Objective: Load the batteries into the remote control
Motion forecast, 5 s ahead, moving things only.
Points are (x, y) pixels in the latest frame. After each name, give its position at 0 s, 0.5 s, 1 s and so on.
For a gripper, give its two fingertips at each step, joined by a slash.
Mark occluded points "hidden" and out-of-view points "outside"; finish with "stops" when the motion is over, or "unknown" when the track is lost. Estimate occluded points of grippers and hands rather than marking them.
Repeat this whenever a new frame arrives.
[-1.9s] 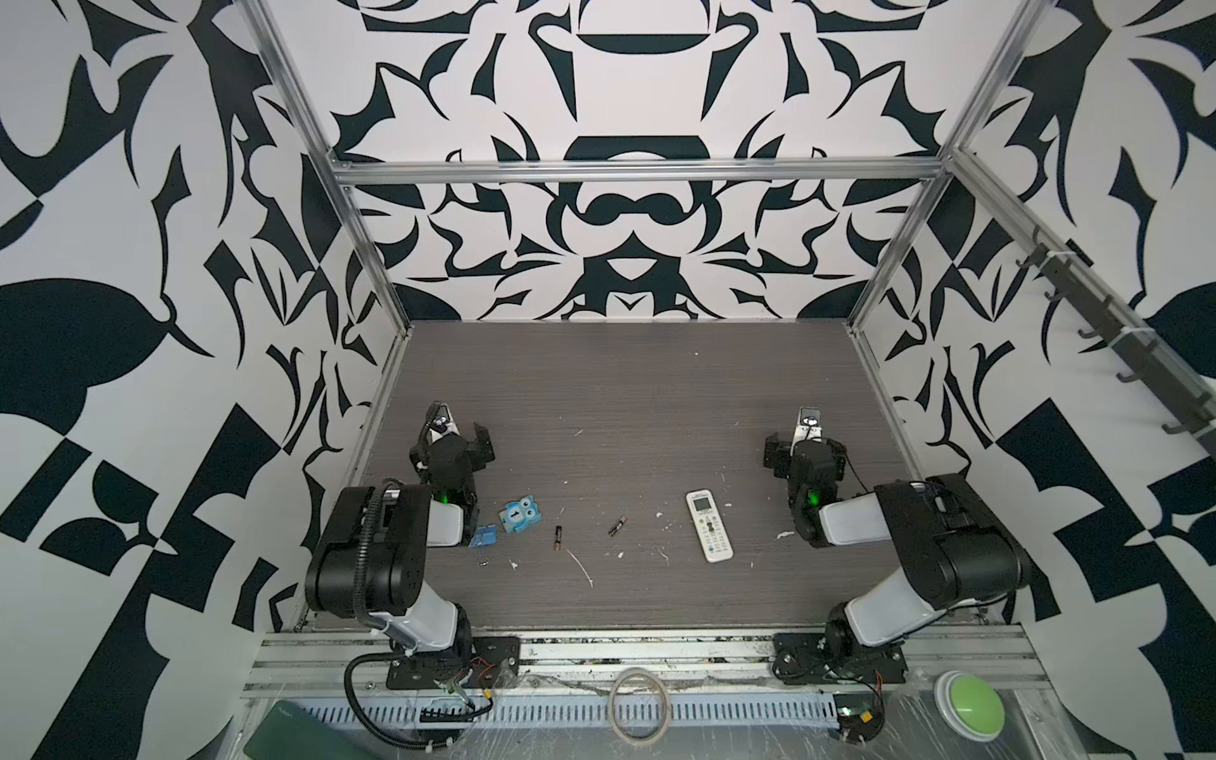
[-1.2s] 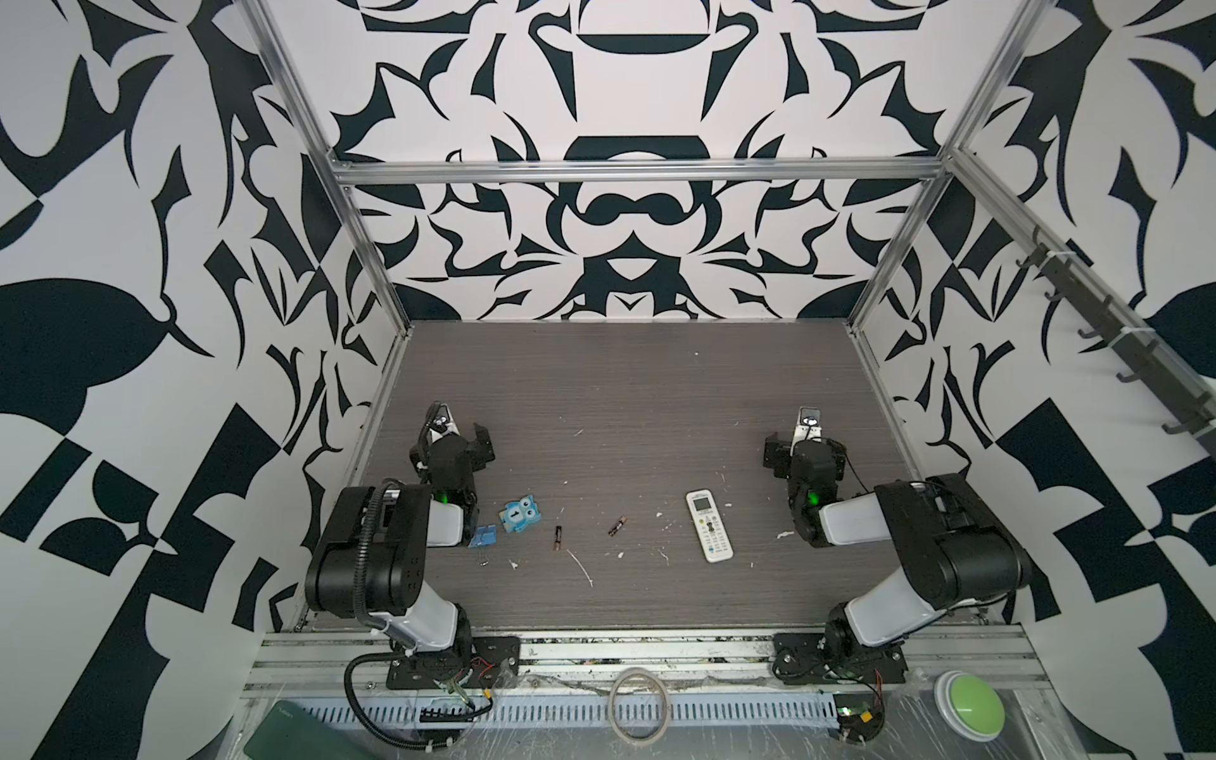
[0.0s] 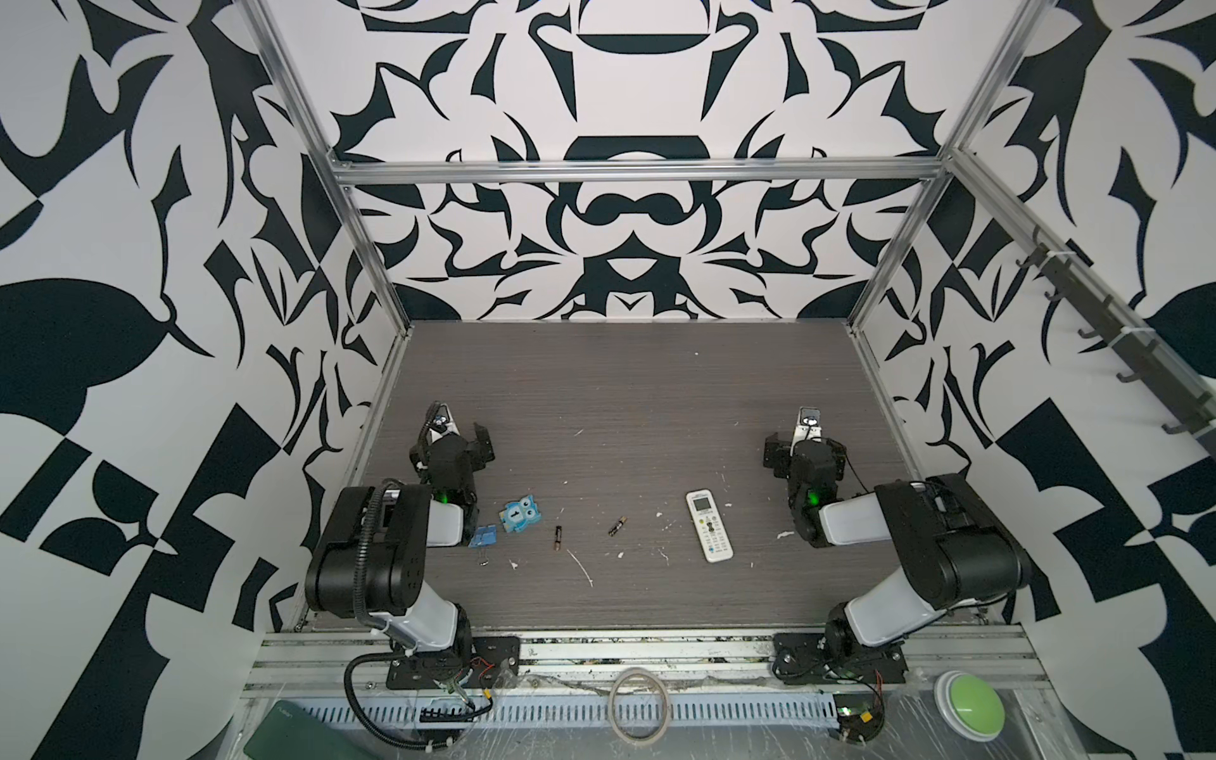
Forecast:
robot's left gripper: (425, 438)/(472, 424) (421, 411)/(472, 396) (489, 432)/(534, 420) (542, 473)/(582, 475) (556, 479)/(594, 485) (559, 475)/(596, 482) (564, 474)/(600, 481) (568, 471)/(604, 476) stops
robot's right gripper: (778, 436)/(827, 441) (777, 415)/(829, 421) (720, 474)/(769, 467) (697, 528)/(743, 513) (693, 539)/(739, 524) (694, 544)/(738, 529) (696, 544)/(735, 533) (699, 543)/(732, 534) (703, 543)/(731, 535) (705, 545)/(729, 539) (690, 533)/(713, 525)

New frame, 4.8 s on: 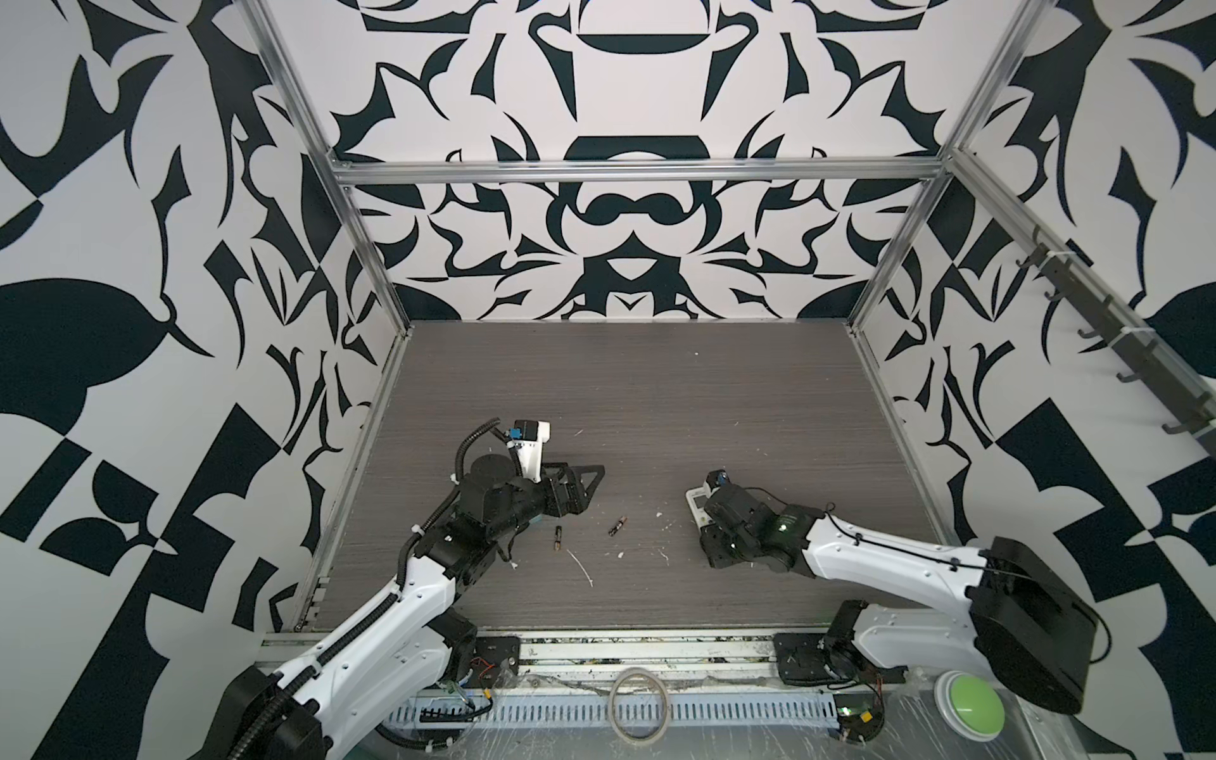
white remote control: (709, 522) (685, 505) (660, 487) (645, 476) (643, 472) (642, 472) (641, 473) (641, 474) (634, 473) (624, 469) (619, 467)
robot's left gripper: (568, 465)/(603, 469) (586, 451)/(615, 460) (610, 444)/(631, 459) (635, 455)/(653, 475) (644, 457)/(658, 480) (644, 458)/(654, 481) (647, 462)/(653, 478) (645, 453)/(654, 468) (632, 447)/(648, 451) (613, 454)/(631, 450) (606, 452)/(624, 444)
robot's right gripper: (703, 543)/(726, 537) (668, 523)/(687, 514) (646, 511)/(657, 496) (643, 511)/(648, 493) (644, 507)/(646, 490) (646, 514)/(643, 496) (647, 521)/(643, 502) (648, 527)/(648, 496) (647, 514)/(661, 483) (638, 507)/(661, 478) (623, 510)/(644, 483)

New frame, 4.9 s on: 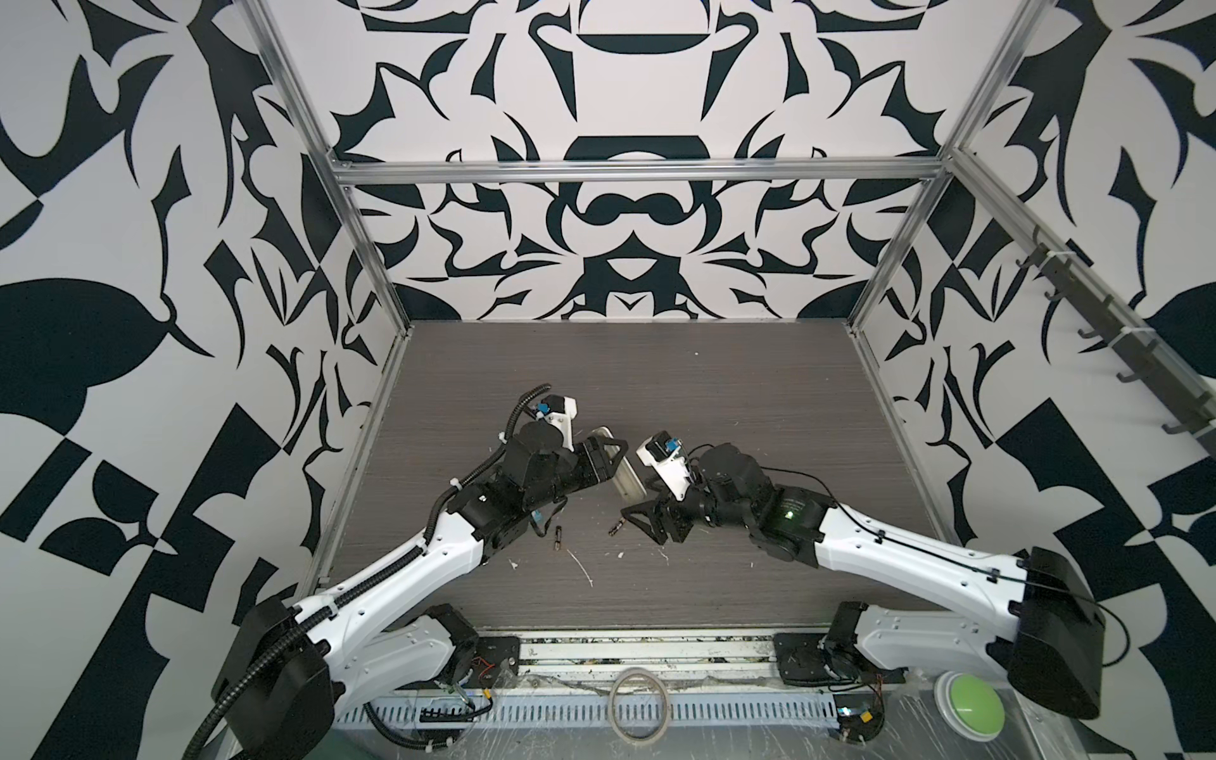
white remote control: (619, 467) (619, 466) (619, 465) (619, 464) (635, 456) (643, 456) (643, 463) (642, 471) stops
robot's left gripper: (606, 451)/(625, 444) (605, 453)/(624, 445) (604, 453)/(623, 445) (603, 453)/(623, 444) (597, 455)/(629, 443) (610, 449)/(642, 450) (628, 443)/(649, 460) (636, 446)/(652, 463) stops
robot's right gripper: (624, 511)/(646, 483) (614, 502)/(634, 478) (615, 490)/(623, 483) (614, 490)/(621, 482) (627, 487)/(633, 481) (638, 484)/(641, 479) (644, 493)/(643, 486) (644, 501)/(642, 493) stops

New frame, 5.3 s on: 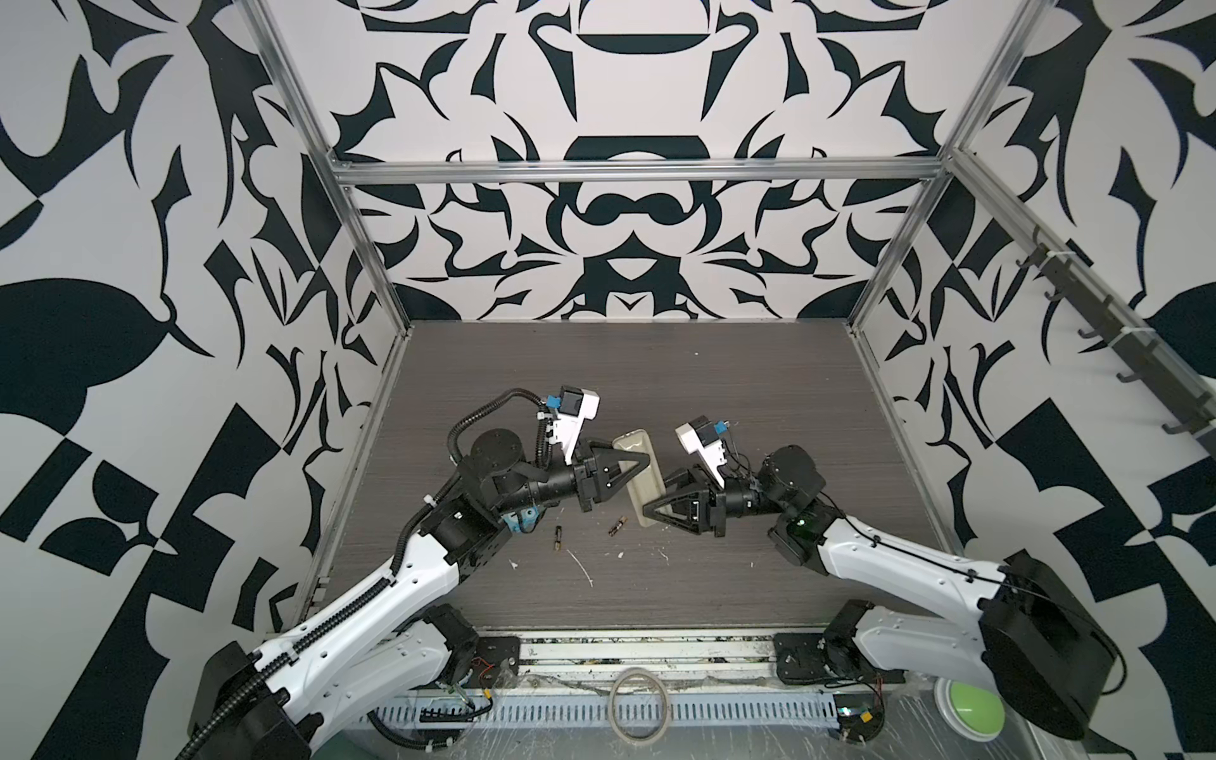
white remote control: (640, 479) (629, 486) (620, 503) (619, 532) (623, 546) stops
robot's left gripper: (642, 451)/(647, 457) (630, 452)/(637, 456) (617, 481)/(625, 482) (620, 508)/(627, 507) (625, 524)/(632, 522) (629, 525)/(636, 523) stops
robot's right gripper: (644, 511)/(639, 499) (647, 518)/(650, 489) (640, 554)/(650, 515) (643, 564)/(647, 538) (637, 574)/(638, 550) (635, 592)/(634, 565) (634, 587)/(634, 566) (633, 592)/(633, 569) (632, 592)/(632, 568) (633, 588)/(633, 574) (634, 582)/(634, 574)

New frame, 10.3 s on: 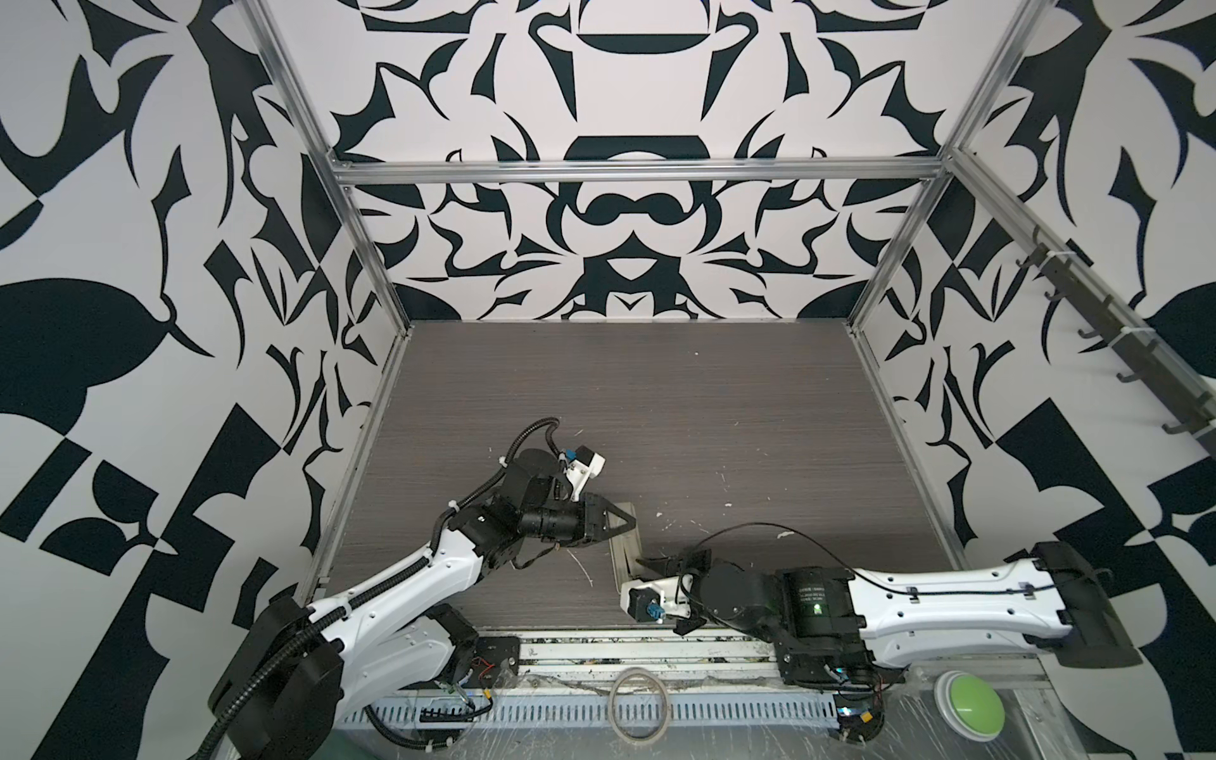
white remote control: (627, 549) (626, 550) (625, 551) (625, 551) (625, 551) (624, 547) (613, 529) (603, 511) (603, 503) stops
robot's left gripper: (629, 527)/(635, 525) (627, 530)/(633, 527) (627, 531)/(634, 528) (627, 531)/(634, 528) (627, 530)/(634, 528) (625, 527)/(631, 525) (612, 506)/(619, 503) (599, 491)/(606, 487) (594, 477)/(602, 473) stops
robot's right gripper: (637, 576)/(638, 557) (636, 579)/(638, 554) (636, 581)/(640, 546) (636, 580)/(641, 540) (636, 582)/(642, 537) (636, 583)/(643, 535) (638, 585)/(648, 532) (648, 524)/(670, 486) (632, 533)/(653, 504) (621, 523)/(642, 500) (615, 522)/(636, 503)

